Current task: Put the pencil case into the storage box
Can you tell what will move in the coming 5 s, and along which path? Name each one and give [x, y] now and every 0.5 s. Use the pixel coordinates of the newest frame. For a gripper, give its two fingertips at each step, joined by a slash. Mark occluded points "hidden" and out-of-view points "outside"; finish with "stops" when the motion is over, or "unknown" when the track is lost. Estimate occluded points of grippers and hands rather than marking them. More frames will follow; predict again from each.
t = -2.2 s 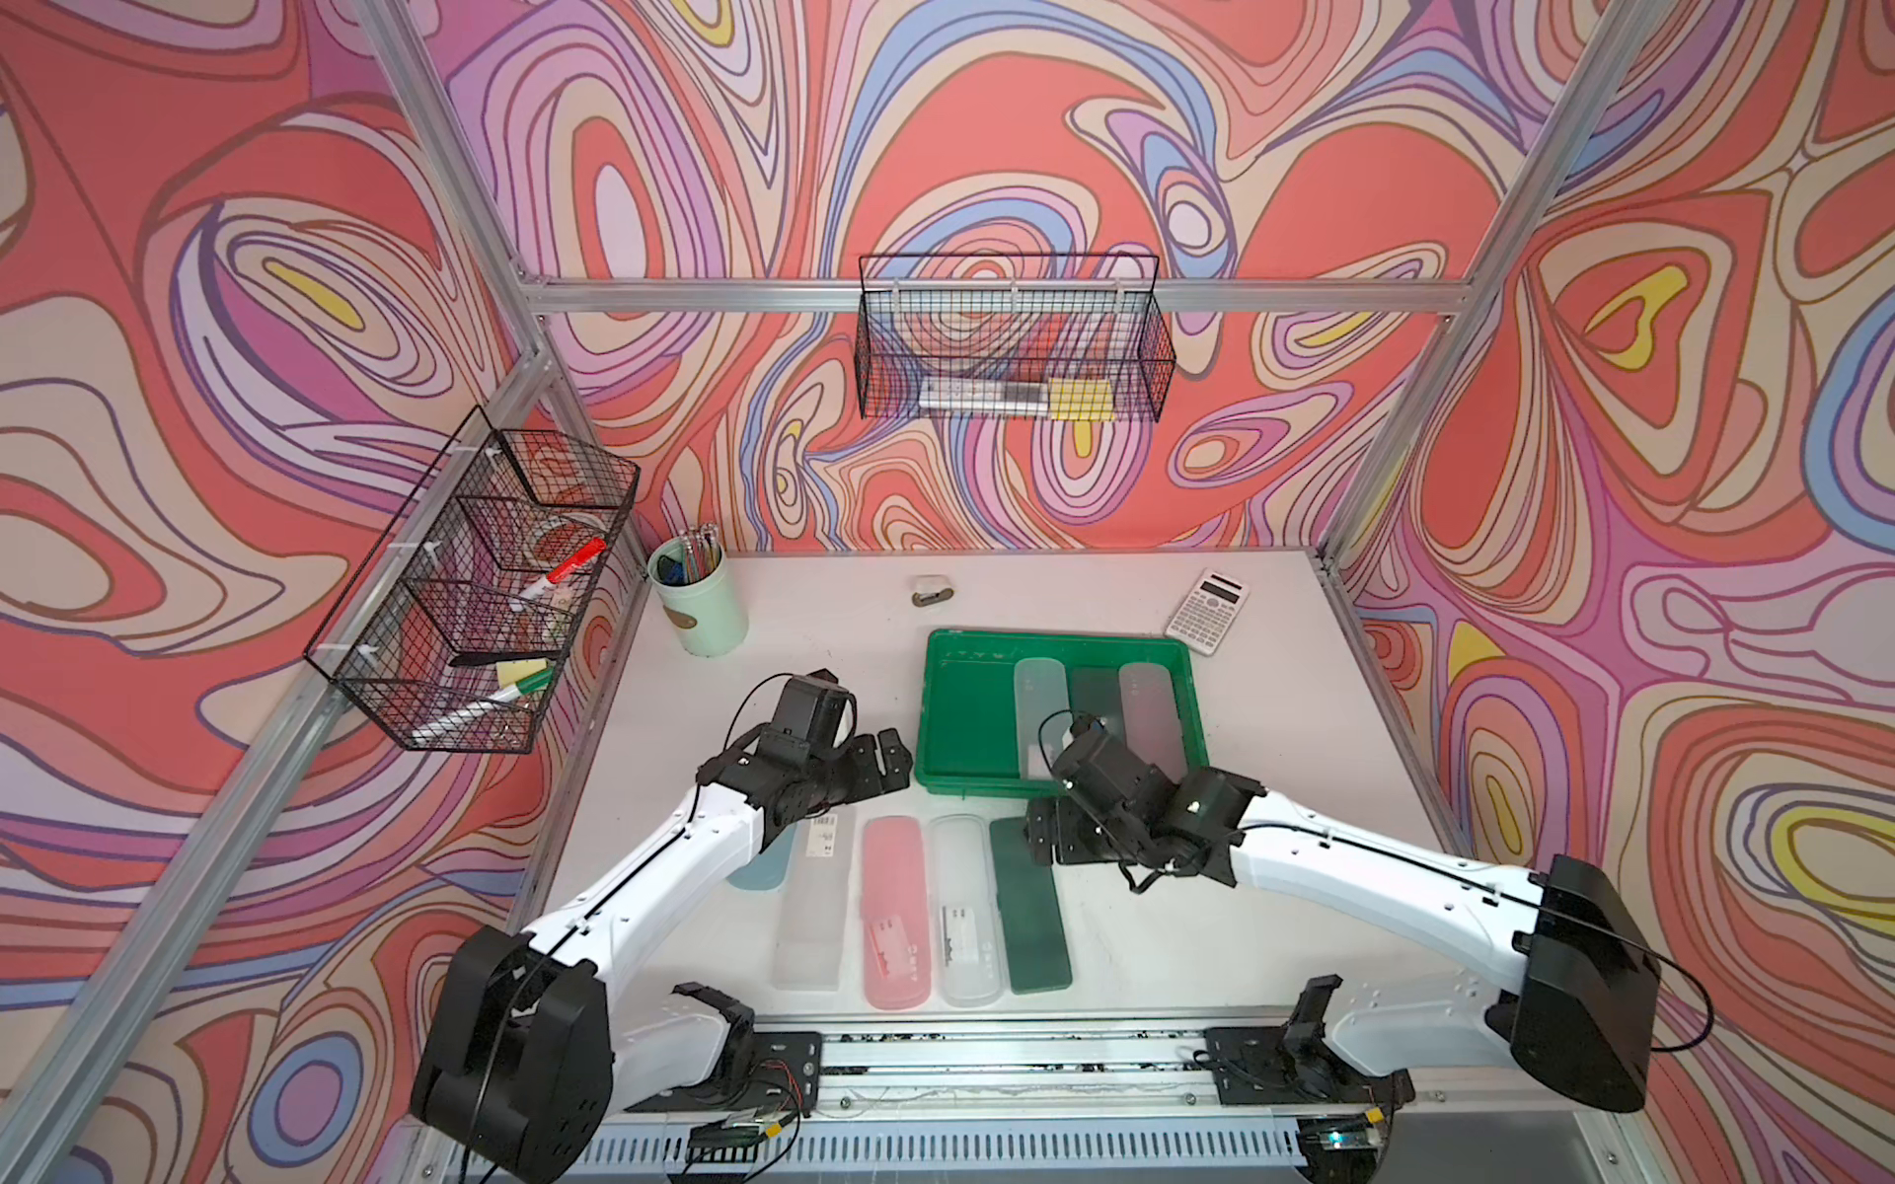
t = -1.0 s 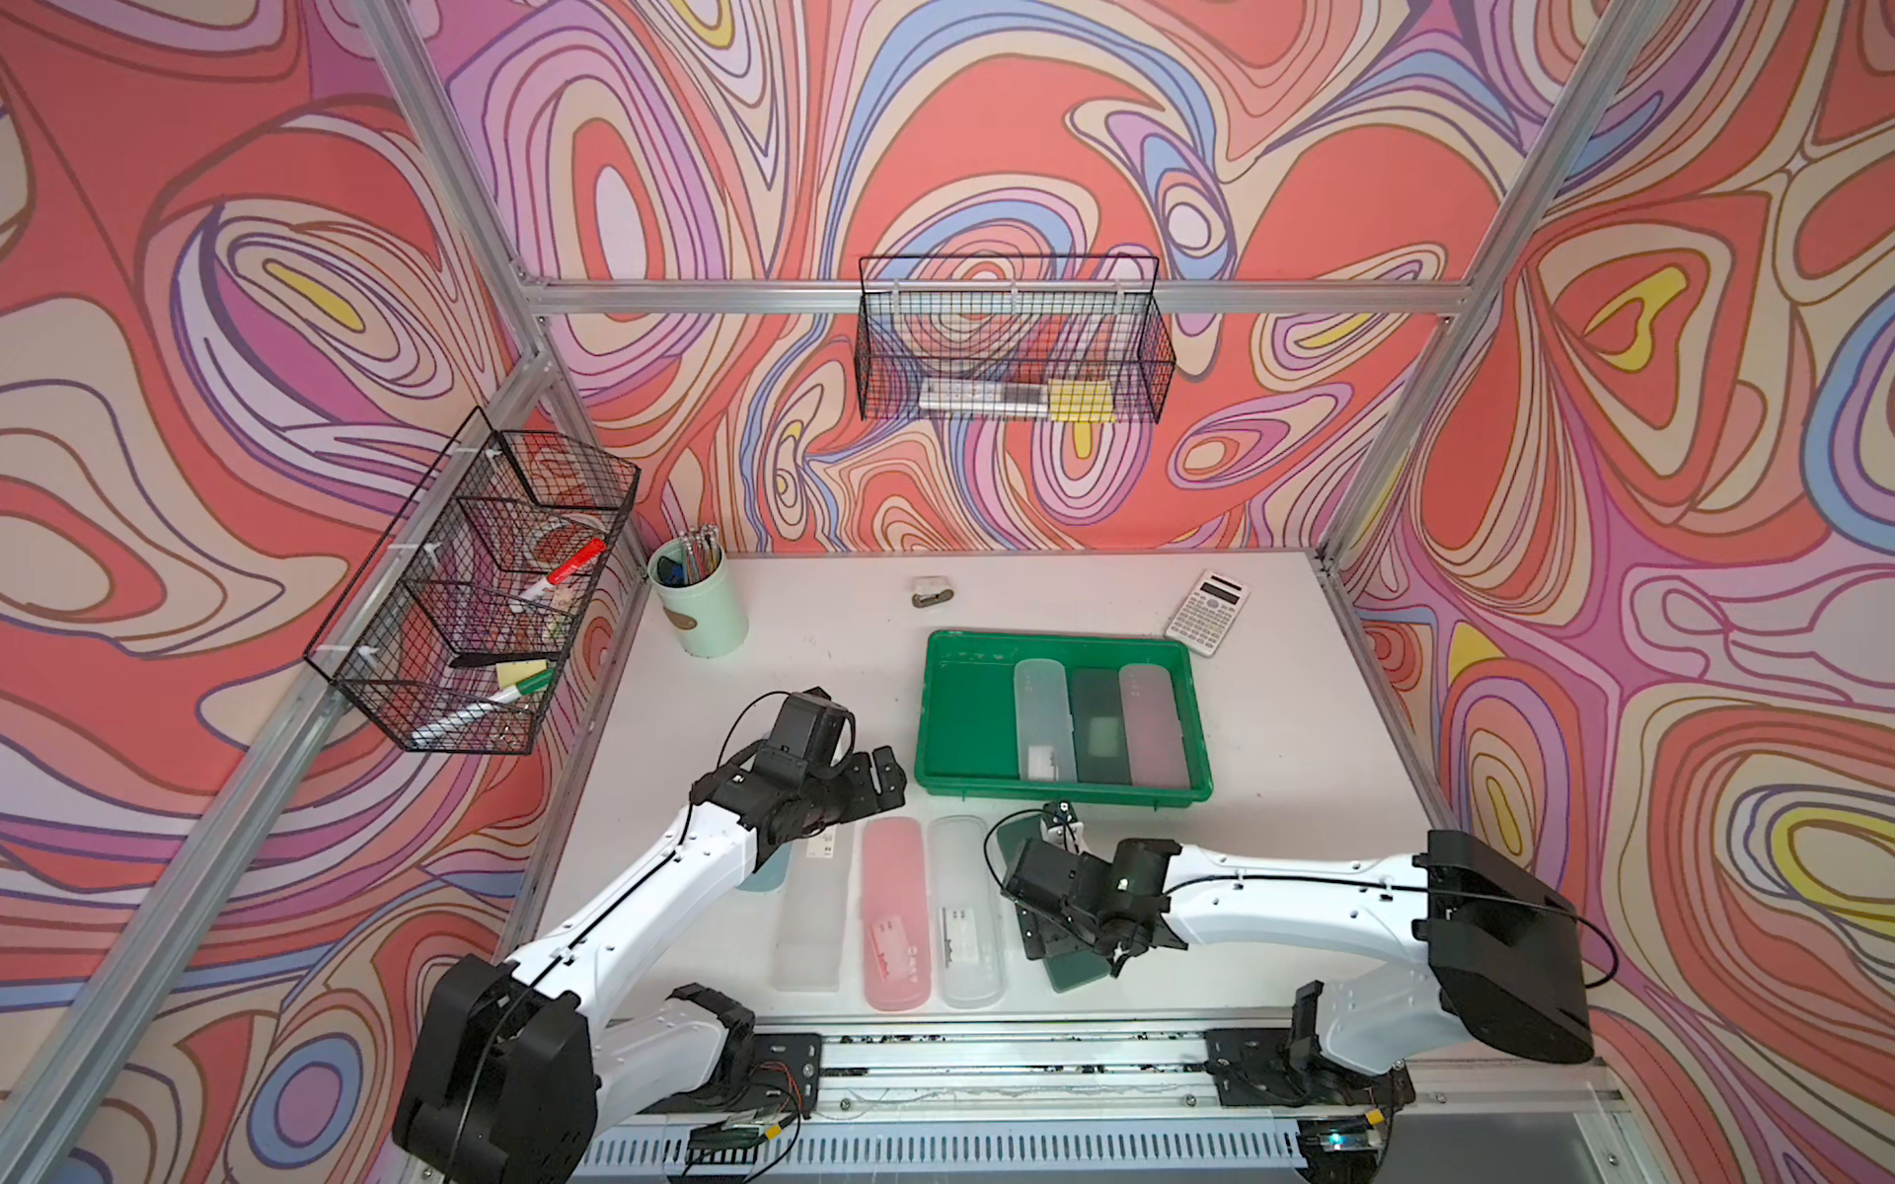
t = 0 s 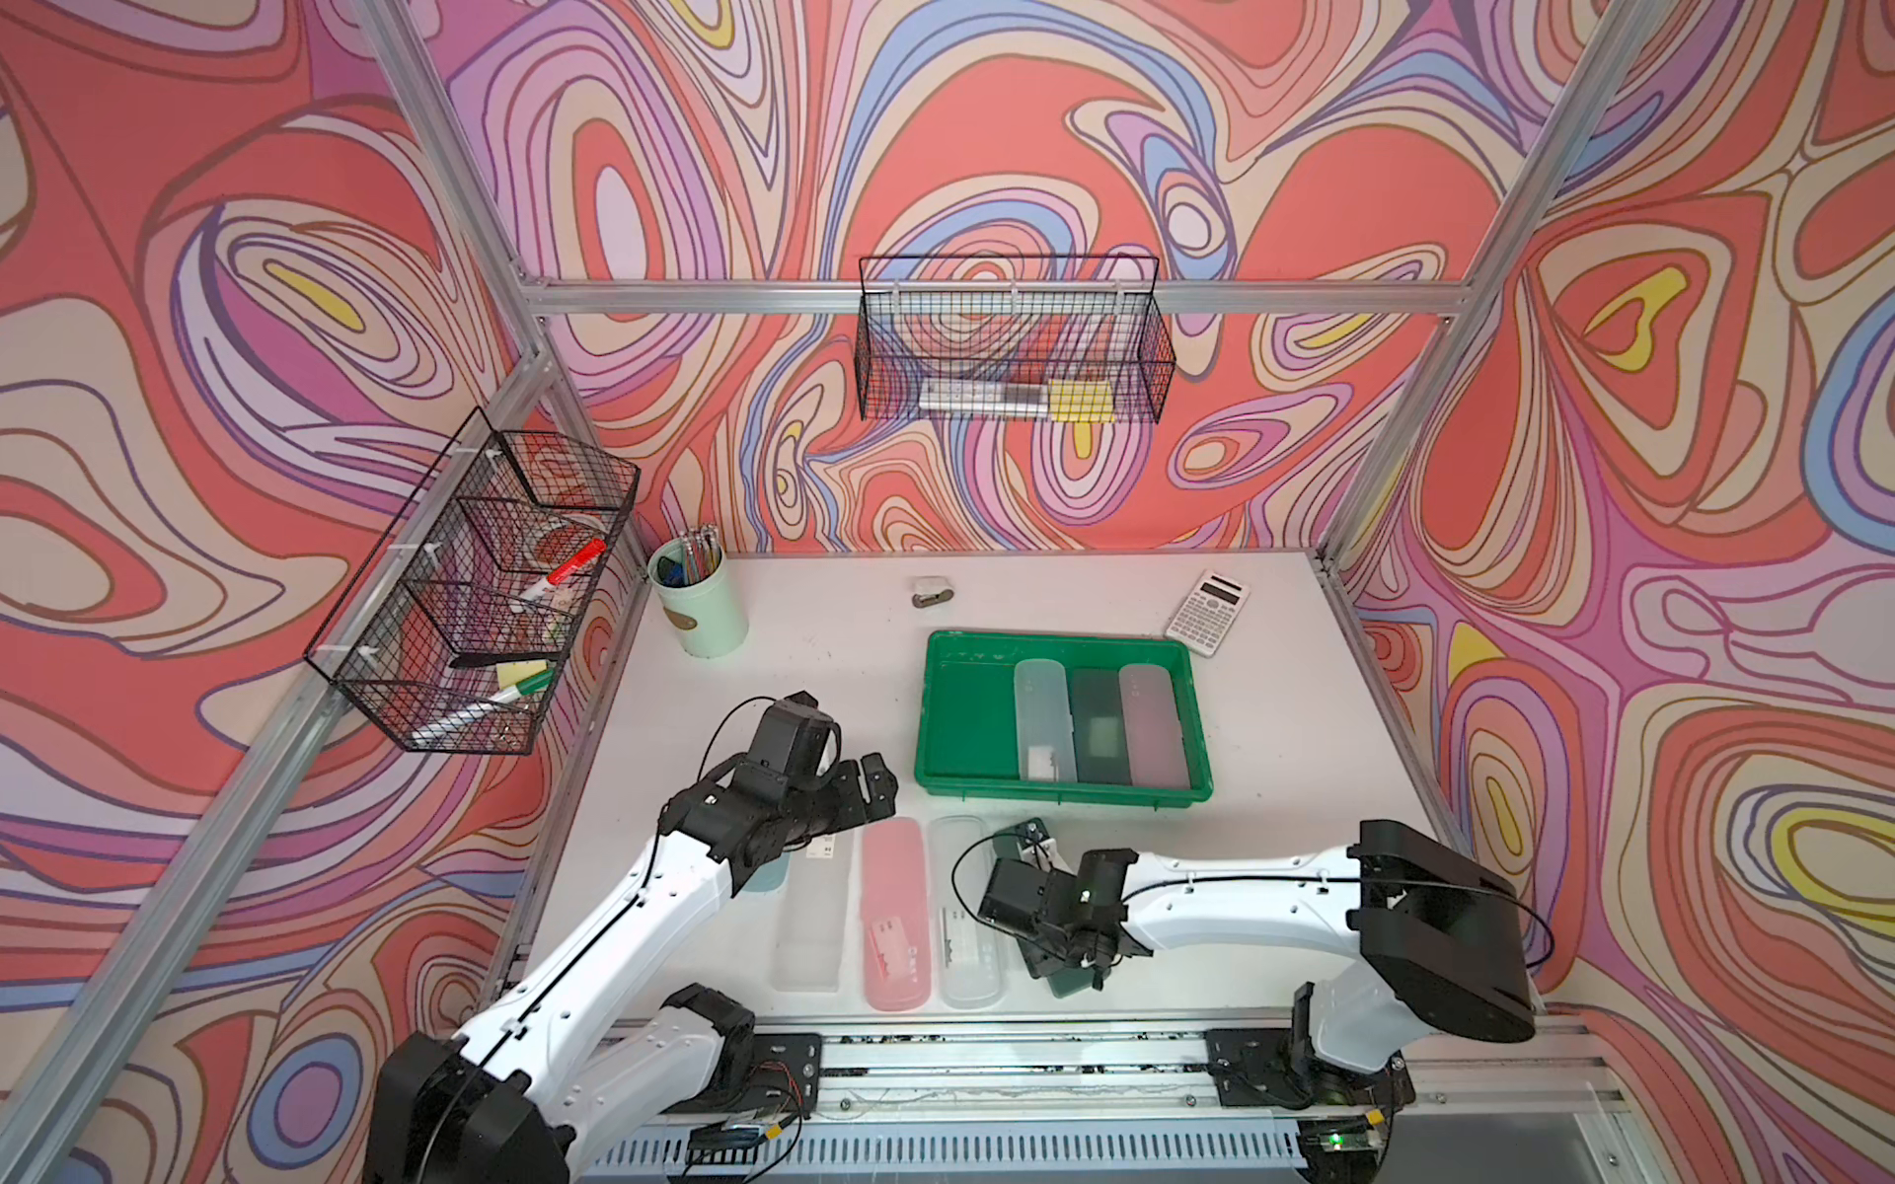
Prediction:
dark green pencil case: [1045, 906] [1036, 906] [1027, 793] [1010, 765] [993, 737] stops
left gripper: [882, 758]/[894, 811] [862, 731]/[879, 787] [891, 657]/[906, 713] [904, 661]/[916, 716] [916, 665]/[926, 718] [921, 666]/[930, 719] [919, 700]/[928, 751] [917, 715]/[926, 765] [916, 717]/[925, 767] [915, 719]/[924, 769] [905, 732]/[917, 783]
right gripper: [1013, 926]/[1072, 912] [1004, 918]/[1063, 897] [1001, 814]/[1057, 799] [982, 778]/[1039, 770] [964, 742]/[1020, 740] [956, 728]/[1013, 728] [980, 694]/[1017, 715] [982, 689]/[1014, 713] [969, 704]/[1005, 719] [956, 719]/[997, 724] [984, 738]/[1003, 766]

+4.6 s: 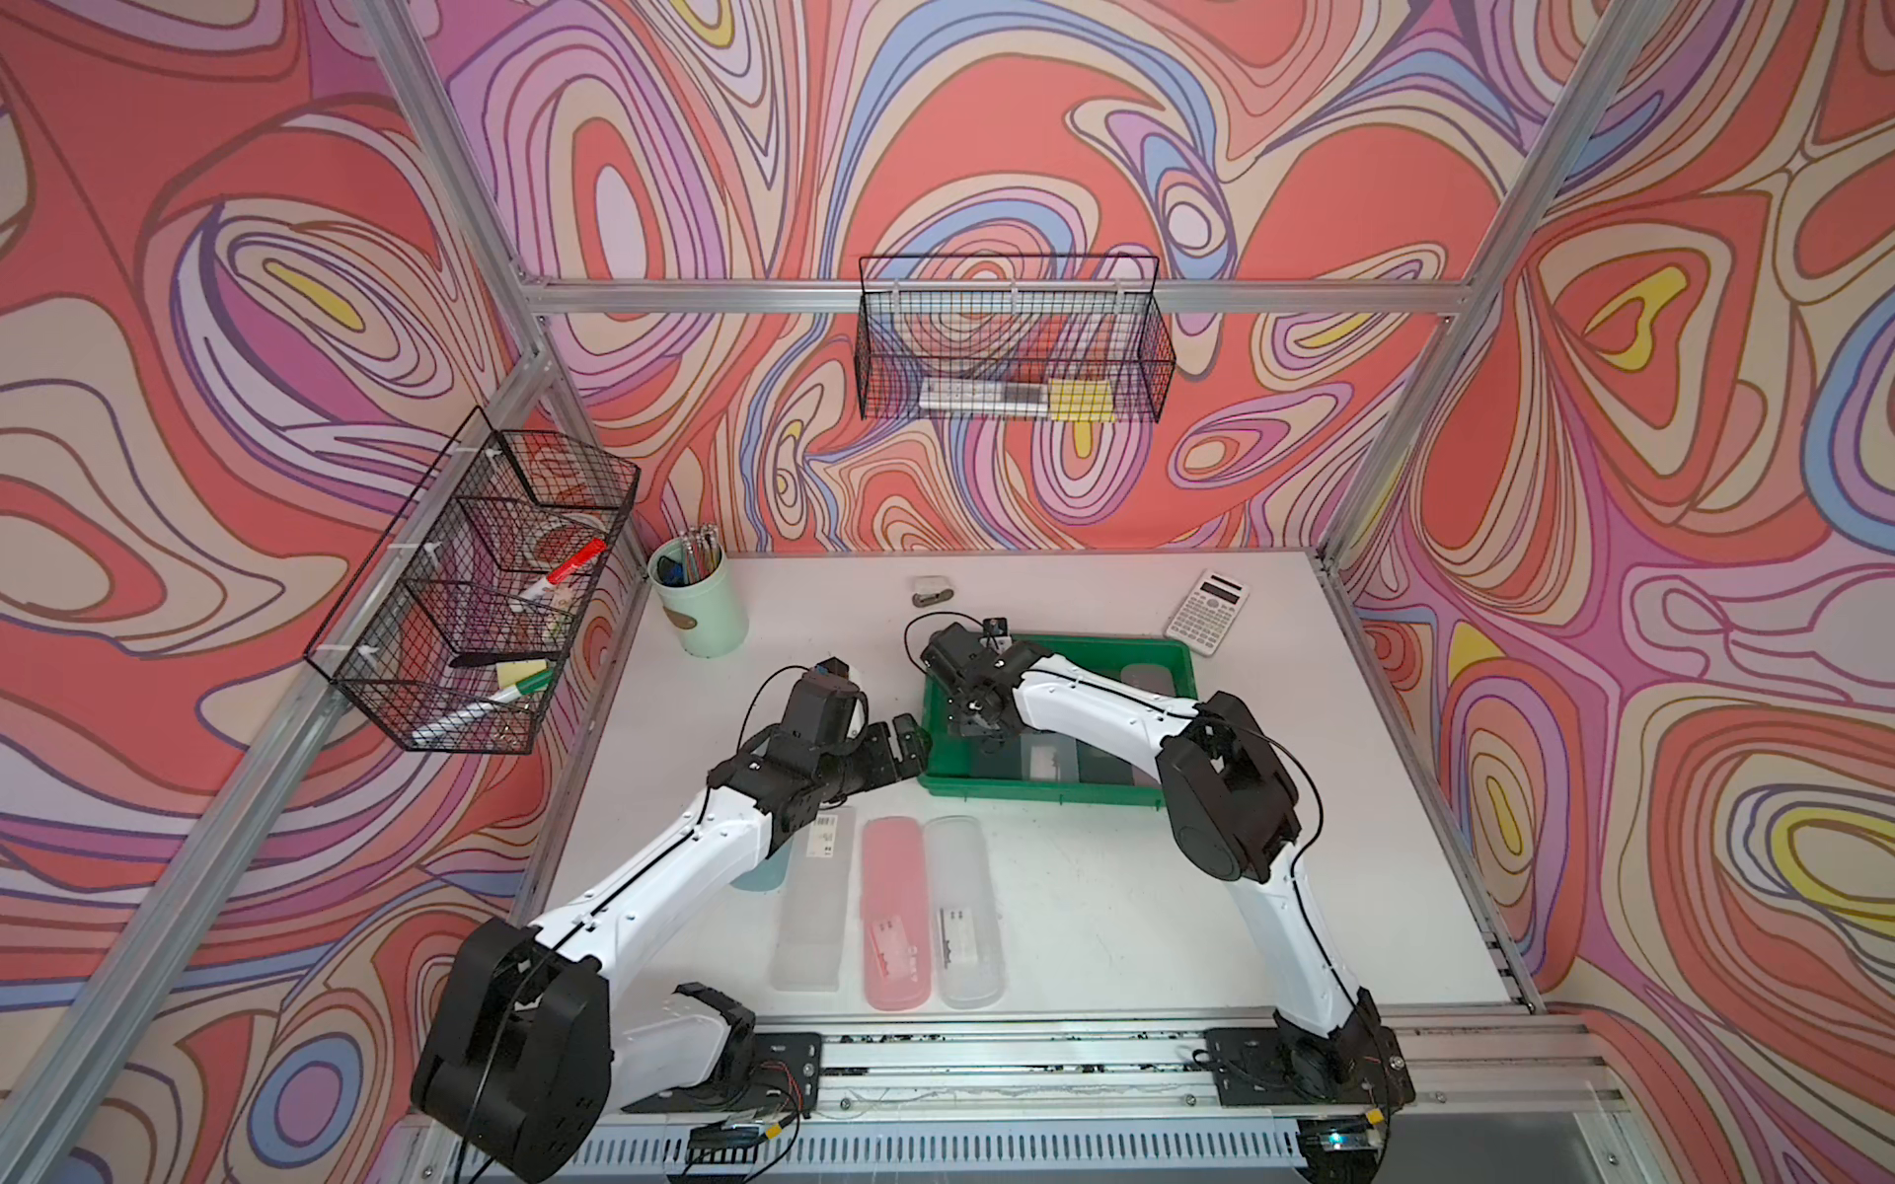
translucent rounded pencil case: [962, 909] [962, 909] [962, 909] [963, 911] [965, 915] [987, 915] [992, 915] [988, 915] [983, 915] [990, 898] [1019, 831]
left gripper: [915, 719]/[924, 770] [903, 735]/[916, 786] [888, 764]/[903, 820] [887, 785]/[900, 840] [879, 781]/[894, 838] [882, 781]/[897, 838] [887, 766]/[899, 822] [887, 761]/[899, 818] [885, 761]/[897, 820] [874, 752]/[889, 812] [892, 706]/[905, 764]
right gripper: [953, 722]/[995, 725] [992, 742]/[1005, 776] [1001, 832]/[1004, 882] [944, 889]/[957, 936] [915, 918]/[936, 959] [957, 932]/[1005, 932] [965, 935]/[1021, 924] [959, 935]/[1017, 924] [951, 935]/[1010, 924] [962, 926]/[1023, 910] [1009, 879]/[1065, 857]

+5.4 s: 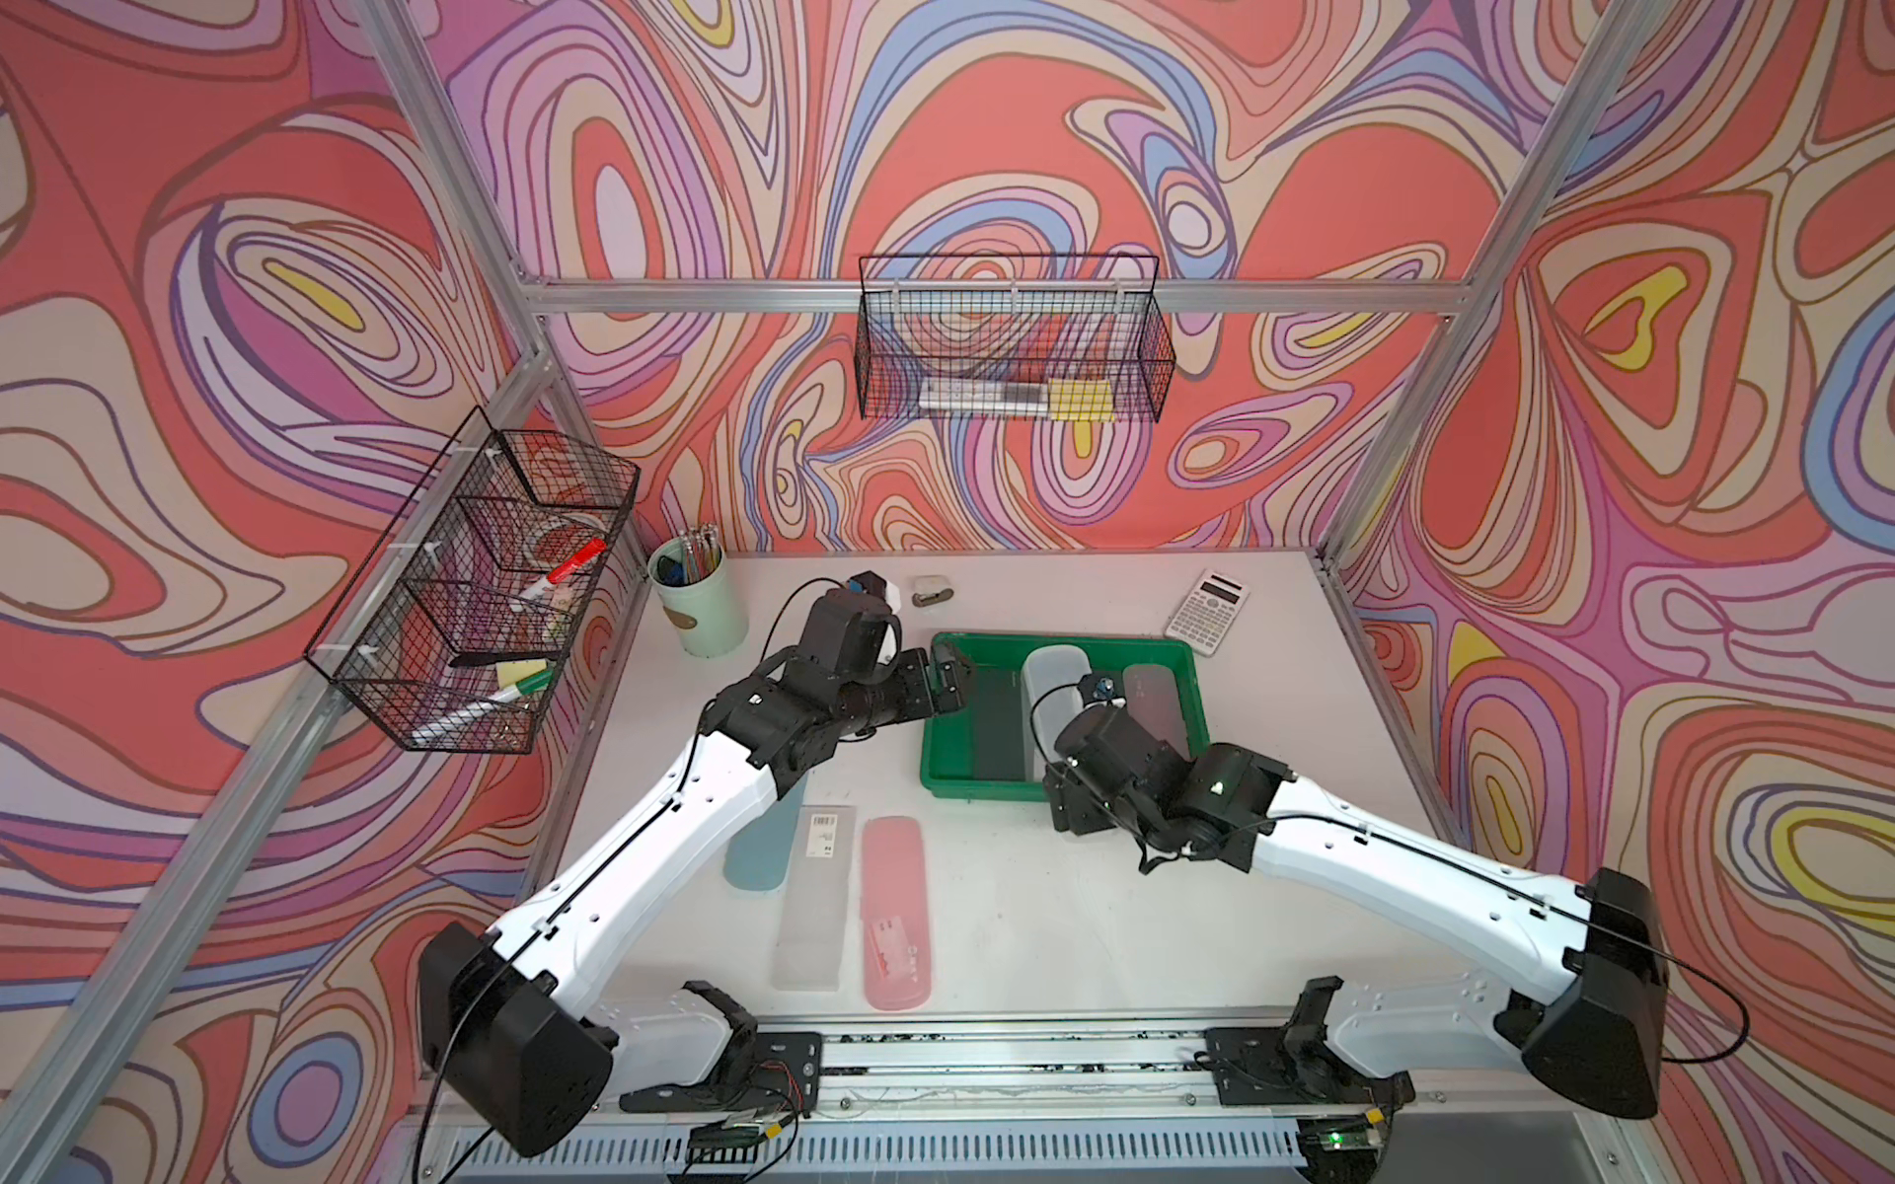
translucent rounded pencil case: [1069, 731] [1133, 722] [1155, 721] [1157, 722] [1158, 722] stops
left gripper: [953, 654]/[962, 704] [1007, 681]/[1009, 724] [1032, 695]/[1032, 737] [1031, 706]/[1029, 749] [1025, 713]/[1022, 757] [1020, 711]/[1017, 758] [1016, 714]/[1013, 761] [1007, 730]/[1004, 777] [1007, 737]/[1004, 781] [1005, 737]/[1003, 781] [984, 729]/[985, 774]
right gripper: [1051, 781]/[1107, 770] [1104, 750]/[1163, 745] [1124, 746]/[1183, 743] [1127, 752]/[1186, 749] [1131, 750]/[1190, 747] [1129, 753]/[1188, 750] [1127, 746]/[1181, 748] [1116, 710]/[1148, 736] [1088, 709]/[1106, 742] stops

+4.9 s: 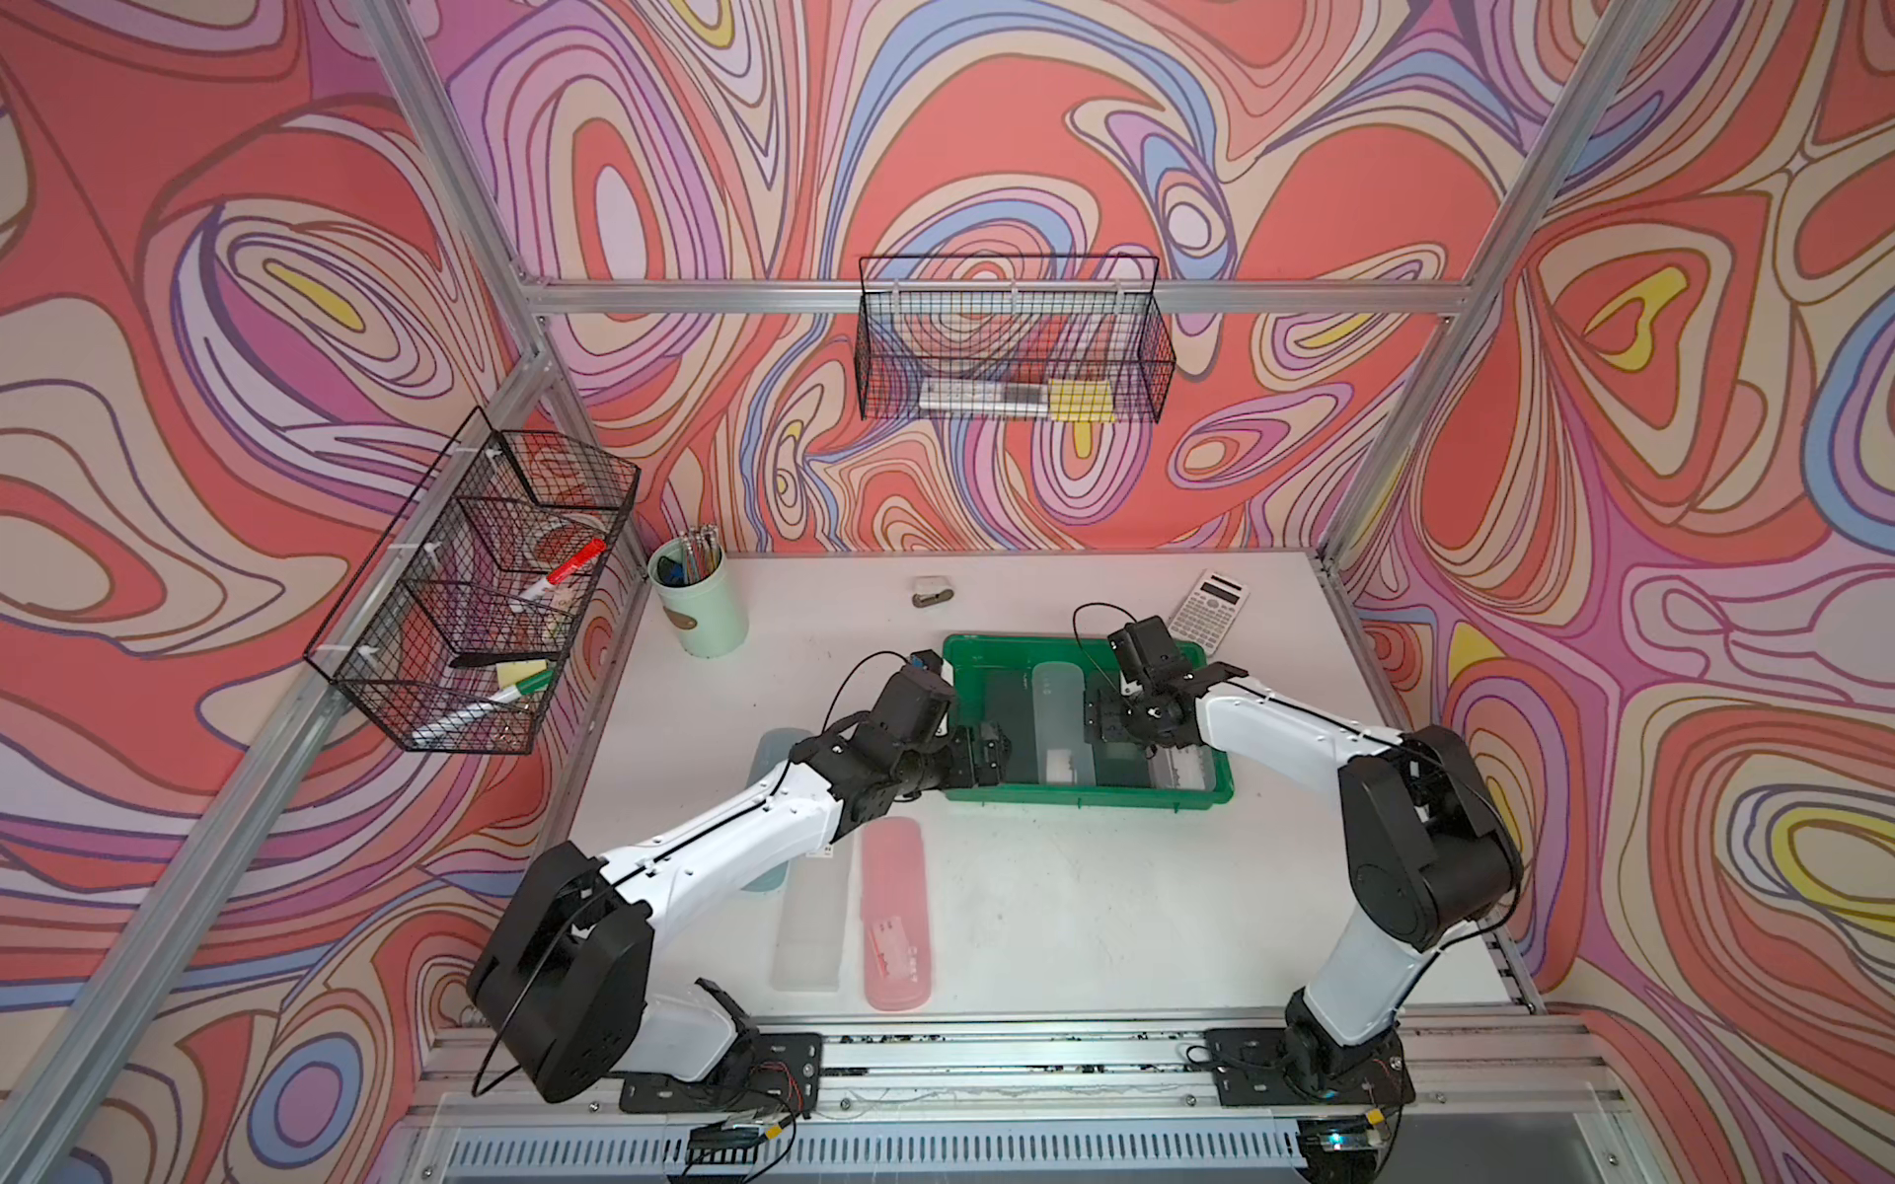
pink pencil case: [894, 912] [894, 912] [894, 912] [896, 912] [897, 912] [908, 910] [918, 907] [926, 901] [925, 879] [933, 832] [1053, 751]
left gripper: [998, 737]/[998, 781] [927, 696]/[936, 746] [873, 716]/[891, 767] [856, 734]/[875, 783] [838, 752]/[859, 799] [834, 740]/[855, 789] [829, 729]/[852, 778] [826, 717]/[850, 767] [826, 704]/[850, 756] [853, 684]/[871, 743] [912, 673]/[921, 732]
right gripper: [1095, 713]/[1113, 743] [1110, 678]/[1122, 713] [1004, 808]/[1004, 858] [931, 876]/[961, 903] [859, 944]/[918, 947] [872, 943]/[932, 940] [886, 942]/[945, 932] [899, 939]/[958, 923] [906, 926]/[965, 904] [924, 891]/[986, 864] [1025, 783]/[1087, 773]

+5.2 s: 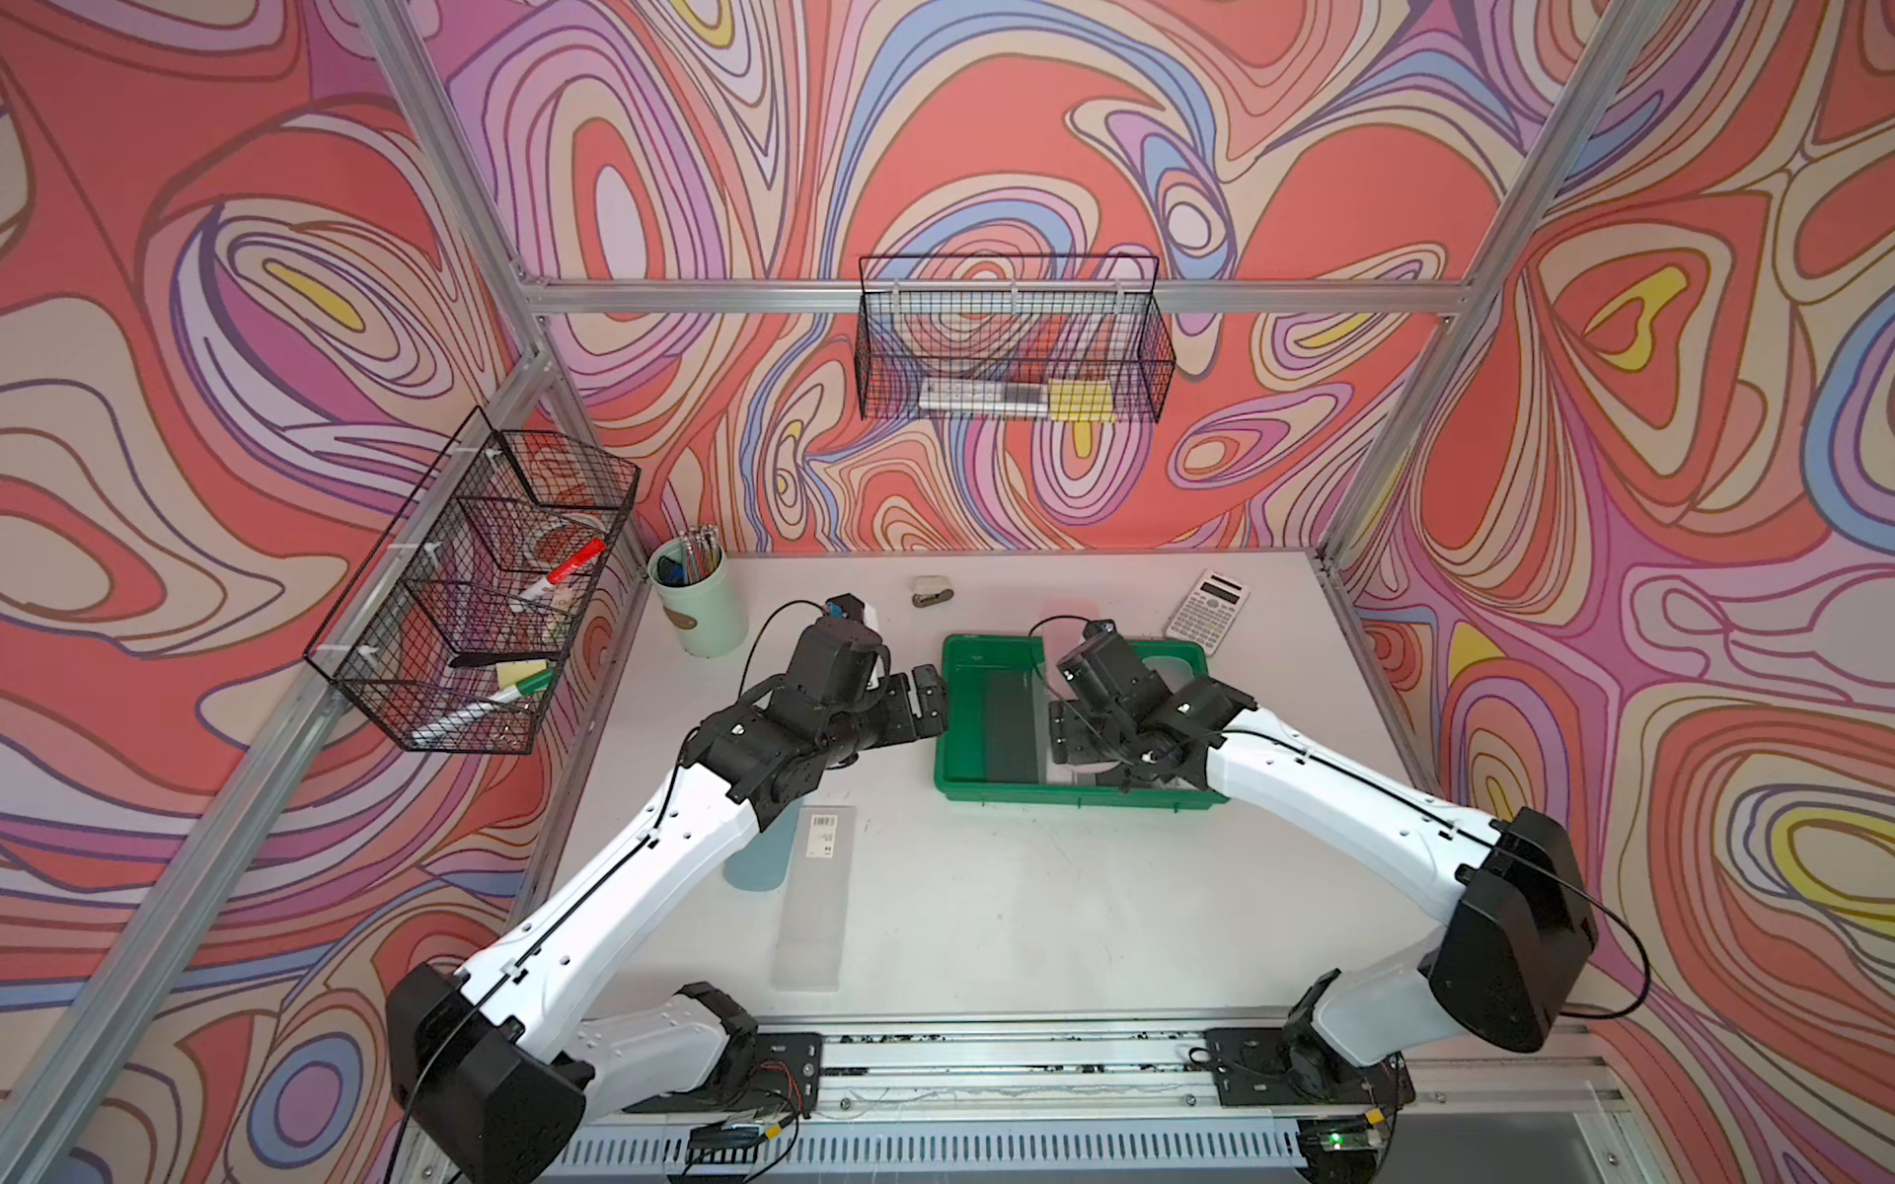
clear rectangular pencil case: [814, 897] [814, 897] [814, 897] [814, 897] [814, 897] [814, 897] [815, 897] [816, 897] [823, 896] [849, 890] [871, 884]
left gripper: [936, 669]/[942, 728] [953, 680]/[958, 736] [971, 690]/[974, 744] [966, 702]/[966, 757] [920, 718]/[923, 779] [864, 725]/[877, 783] [831, 738]/[849, 791] [799, 750]/[822, 799] [773, 760]/[800, 805] stops
right gripper: [1066, 740]/[1128, 737] [1075, 748]/[1136, 745] [1085, 756]/[1144, 753] [1084, 754]/[1144, 752] [1086, 734]/[1146, 739] [1063, 736]/[1117, 747] [962, 803]/[1017, 810] [860, 870]/[918, 873] [786, 922]/[844, 920] [821, 916]/[877, 904] [851, 911]/[904, 891]

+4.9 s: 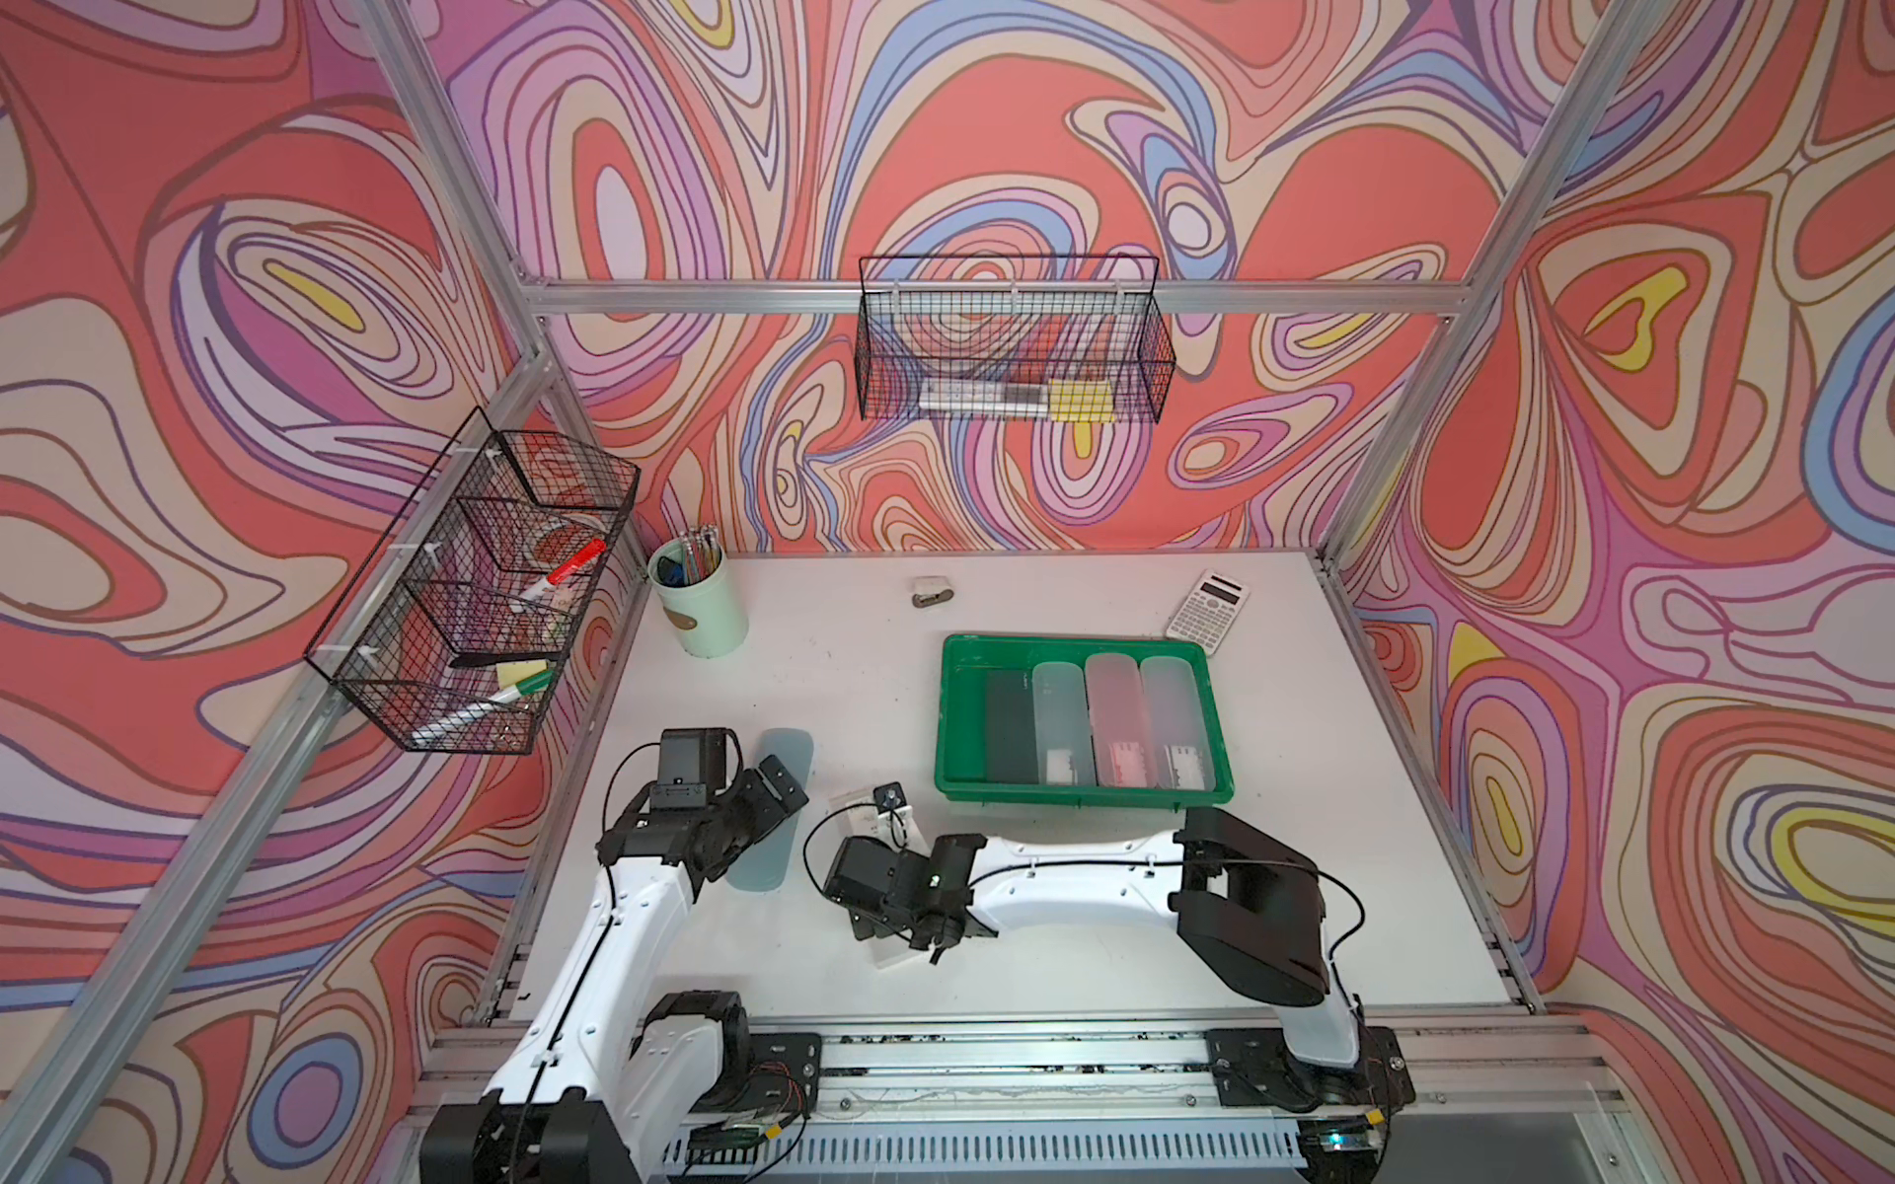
clear rectangular pencil case: [871, 885] [874, 880] [876, 875] [879, 870] [901, 824] [923, 779] [1008, 697] [1063, 694] [1064, 716] stops
left gripper: [779, 758]/[805, 802] [776, 760]/[803, 805] [773, 762]/[801, 808] [770, 764]/[800, 811] [774, 742]/[805, 792] [778, 721]/[810, 773] [861, 705]/[882, 762] [913, 691]/[923, 751] [918, 691]/[927, 749] [908, 699]/[919, 756] [894, 707]/[906, 767]
right gripper: [850, 912]/[903, 891] [854, 910]/[907, 889] [858, 908]/[911, 887] [862, 906]/[915, 885] [887, 867]/[939, 843] [913, 828]/[963, 802] [994, 748]/[1047, 735] [1044, 728]/[1096, 723] [1042, 744]/[1094, 741] stops

